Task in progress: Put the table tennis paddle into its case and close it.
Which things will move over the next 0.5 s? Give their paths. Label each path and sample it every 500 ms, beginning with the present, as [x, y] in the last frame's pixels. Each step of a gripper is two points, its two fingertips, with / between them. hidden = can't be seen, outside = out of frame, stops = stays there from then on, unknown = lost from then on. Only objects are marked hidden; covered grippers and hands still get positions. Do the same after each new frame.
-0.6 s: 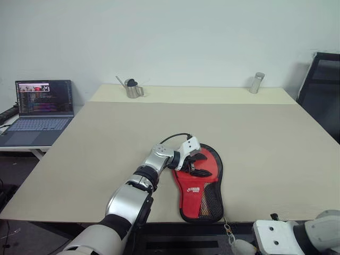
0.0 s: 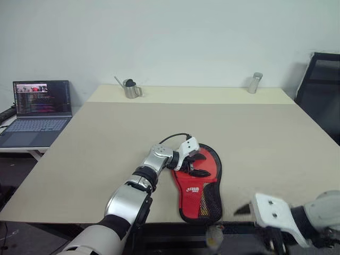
white ball zipper pendant: [214, 237] [222, 239]
right gripper: [234, 214]/[237, 242] [239, 154]/[229, 174]

